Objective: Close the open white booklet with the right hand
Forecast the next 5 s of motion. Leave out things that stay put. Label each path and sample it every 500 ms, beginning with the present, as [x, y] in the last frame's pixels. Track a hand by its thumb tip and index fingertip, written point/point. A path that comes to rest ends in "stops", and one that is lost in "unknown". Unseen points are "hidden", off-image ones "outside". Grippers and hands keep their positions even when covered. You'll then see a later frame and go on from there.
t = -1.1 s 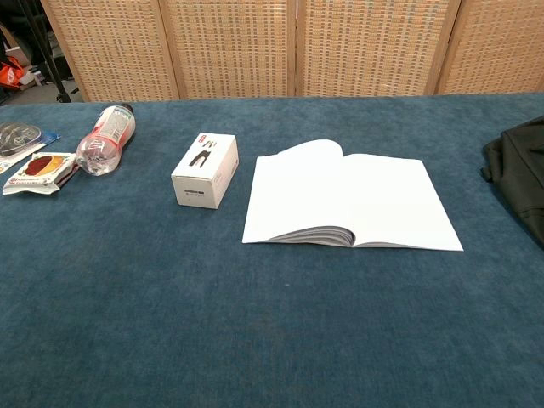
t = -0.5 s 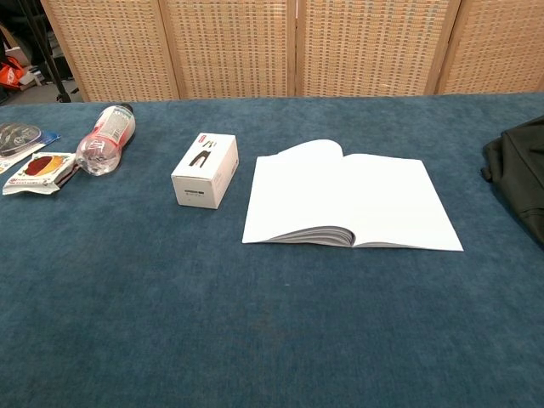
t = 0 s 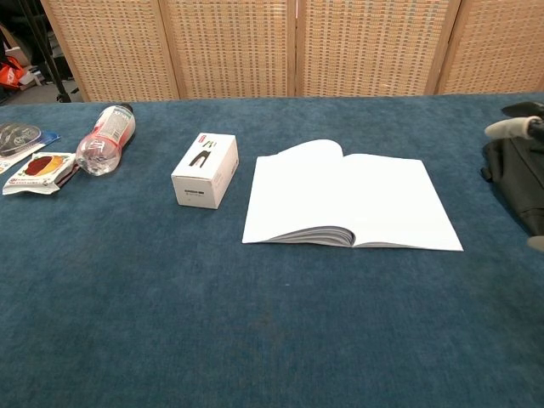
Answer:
white booklet with yellow stripe: [350, 199] [350, 199] [350, 199] [350, 199] [350, 199] [350, 199] [350, 199] [350, 199] [350, 198] [352, 196] [359, 183]
right robot hand: [530, 242]/[486, 132] [393, 244]/[361, 145] [334, 246]/[309, 156] [321, 252]/[300, 165] [311, 257]/[291, 171] [307, 254]/[288, 171] [306, 250]/[286, 169] [309, 246]/[291, 167] [307, 247]/[292, 169] [309, 244]/[297, 166] [321, 222]/[316, 152]

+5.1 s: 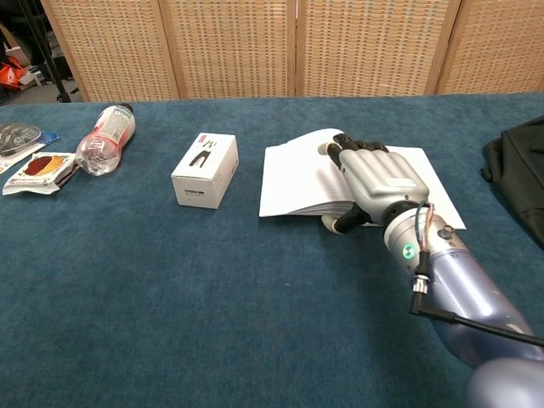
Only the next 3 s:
white booklet with yellow stripe: [360, 180] [367, 170] [388, 154] [396, 156] [405, 173] stops
right robot hand: [324, 218]/[320, 150] [332, 198]/[336, 136] [353, 167]/[369, 112] [384, 136]/[399, 86] [407, 103]/[420, 40] [469, 91]/[475, 19] [537, 76]/[542, 4]

